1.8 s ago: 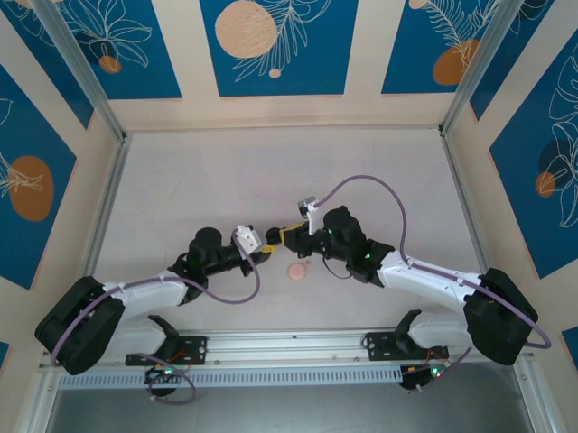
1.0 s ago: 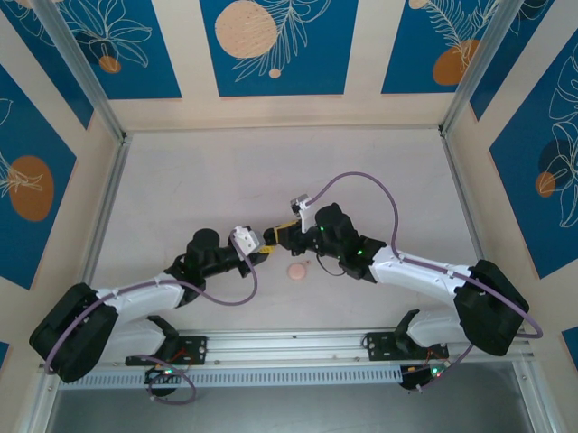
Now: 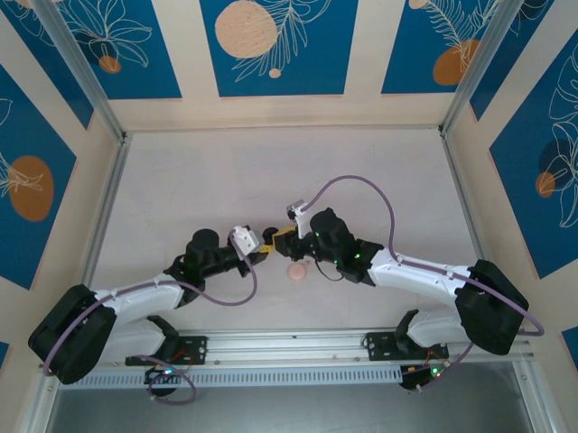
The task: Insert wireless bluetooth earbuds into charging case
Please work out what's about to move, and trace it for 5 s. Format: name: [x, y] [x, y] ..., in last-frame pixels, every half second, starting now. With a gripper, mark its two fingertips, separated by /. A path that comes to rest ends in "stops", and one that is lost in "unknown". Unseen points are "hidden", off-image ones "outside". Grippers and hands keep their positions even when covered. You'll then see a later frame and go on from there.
black charging case: [270, 237] [271, 239] [275, 244] [278, 248] [278, 249] [281, 244] [284, 246] [283, 246] [297, 232] [332, 226] [344, 228]
robot's left gripper: [271, 242]/[273, 245] [271, 242]/[273, 245] [277, 251]/[278, 255] [279, 251]/[280, 256] [278, 251]/[279, 255] [280, 247]/[281, 251] [282, 249]/[283, 253] [283, 249]/[283, 253] [276, 236]/[282, 254] [263, 233]/[273, 249] [262, 239]/[272, 255]
robot's right gripper: [278, 233]/[284, 230] [275, 231]/[287, 224] [288, 228]/[298, 221] [281, 241]/[288, 233] [283, 246]/[286, 238] [296, 241]/[301, 231] [294, 251]/[297, 235] [287, 243]/[288, 238] [300, 231]/[301, 228] [343, 222]/[345, 222] [352, 228]/[355, 229]

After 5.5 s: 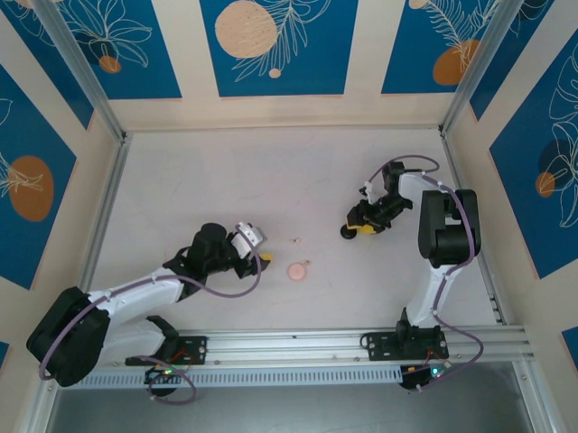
pink charging case: [297, 272] [297, 272] [297, 272] [297, 272] [297, 272] [297, 272] [293, 272] [286, 273] [282, 274] [285, 273] [289, 273]
robot's left gripper: [263, 241]/[272, 255] [272, 237]/[282, 248] [287, 252]/[300, 263] [294, 260]/[310, 269] [288, 265]/[307, 273] [291, 270]/[309, 277] [293, 273]/[307, 279] [283, 268]/[294, 275] [278, 269]/[284, 281] [286, 266]/[290, 278] [287, 265]/[291, 278]
robot's right gripper: [352, 229]/[364, 233] [352, 216]/[365, 217] [352, 220]/[365, 222] [351, 223]/[364, 225] [350, 225]/[363, 227] [349, 225]/[362, 227] [348, 225]/[361, 227] [342, 229]/[353, 230] [323, 246]/[331, 246] [306, 268]/[313, 267] [294, 269]/[301, 269]

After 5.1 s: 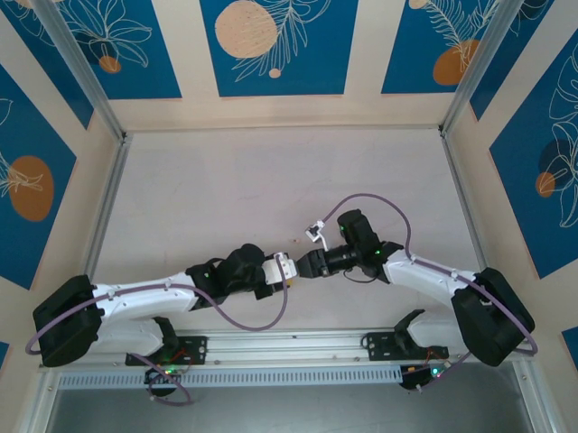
pink charging case: [290, 272] [290, 272] [291, 272] [290, 273] [290, 274] [291, 275] [294, 273] [298, 265] [300, 264] [298, 272] [293, 274]
robot's left gripper: [287, 265]/[291, 278] [287, 265]/[291, 277] [282, 252]/[291, 278] [278, 260]/[283, 282] [286, 266]/[287, 285] [288, 273]/[288, 281] [290, 270]/[291, 275] [295, 264]/[296, 268] [292, 260]/[294, 277] [291, 269]/[291, 285] [291, 272]/[292, 284]
robot's right gripper: [292, 268]/[299, 268] [289, 267]/[293, 267] [295, 264]/[297, 263] [299, 265]/[300, 262] [300, 274]/[300, 270] [298, 276]/[297, 272] [305, 270]/[307, 253] [302, 267]/[304, 253] [304, 264]/[305, 259] [302, 271]/[302, 266] [297, 273]/[297, 268]

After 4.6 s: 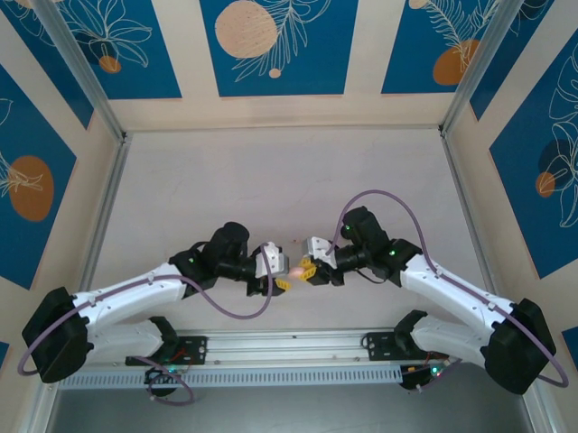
pink charging case: [297, 273] [293, 274] [293, 270] [290, 263] [278, 257] [269, 252] [266, 251] [265, 250] [263, 249] stops
robot's left gripper: [291, 271]/[291, 285] [291, 273]/[292, 282] [291, 271]/[291, 277] [290, 270]/[290, 276] [272, 259]/[274, 263] [268, 256]/[270, 260] [265, 255]/[267, 259] [264, 254]/[266, 258] [262, 253]/[264, 257] stops
robot's right gripper: [301, 273]/[301, 267] [297, 274]/[296, 269] [297, 270]/[297, 256] [302, 255]/[304, 242] [309, 239]/[317, 229] [307, 248]/[321, 249] [295, 243]/[308, 246] [290, 243]/[303, 246] [286, 233]/[299, 236] [292, 229]/[306, 229] [286, 231]/[298, 227]

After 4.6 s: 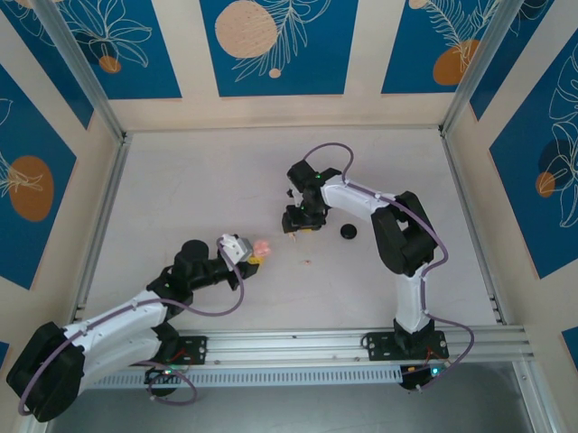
pink charging case: [261, 249] [260, 250] [259, 250] [258, 251] [258, 251] [258, 251] [262, 254] [268, 251] [273, 247] stops
pink earbud: [293, 236] [291, 238] [291, 239] [292, 239] [292, 239] [293, 239] hidden hidden hidden [277, 241] [274, 243]
robot's left gripper: [260, 253]/[263, 257] [259, 254]/[261, 258] [258, 255]/[260, 259] [257, 255]/[260, 259] [257, 255]/[259, 259] [257, 256]/[259, 259] [261, 258]/[263, 262] [268, 255]/[270, 259] [273, 251]/[275, 255] stops
robot's right gripper: [293, 230]/[306, 229] [286, 233]/[297, 228] [289, 234]/[299, 229] [287, 237]/[297, 232] [289, 238]/[297, 234] [292, 238]/[297, 235] [294, 232]/[299, 231] [295, 224]/[299, 222] [286, 231]/[289, 228] [279, 240]/[282, 236] [276, 239]/[278, 236]

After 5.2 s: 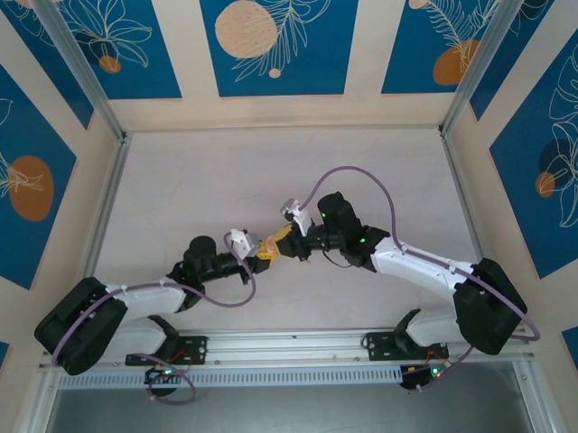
pink earbud: [273, 243] [272, 244] [271, 244] [271, 245] [271, 245] [271, 245] [270, 245] [269, 246] [268, 247] [266, 249] [264, 251]
robot's left gripper: [275, 249]/[276, 253] [275, 249]/[276, 253] [275, 247]/[277, 251] [274, 247]/[276, 251] [274, 246]/[276, 250] [274, 246]/[276, 250] [273, 247]/[275, 252] [273, 248]/[275, 252] [272, 249]/[274, 253] [266, 251]/[268, 255] [262, 254]/[265, 258]
robot's right gripper: [275, 239]/[277, 236] [274, 240]/[277, 236] [273, 241]/[276, 237] [272, 242]/[276, 236] [271, 242]/[277, 235] [273, 241]/[277, 236] [274, 240]/[275, 238] [274, 241]/[276, 239] [273, 241]/[275, 239] [291, 235]/[296, 233] [307, 269]/[317, 271]

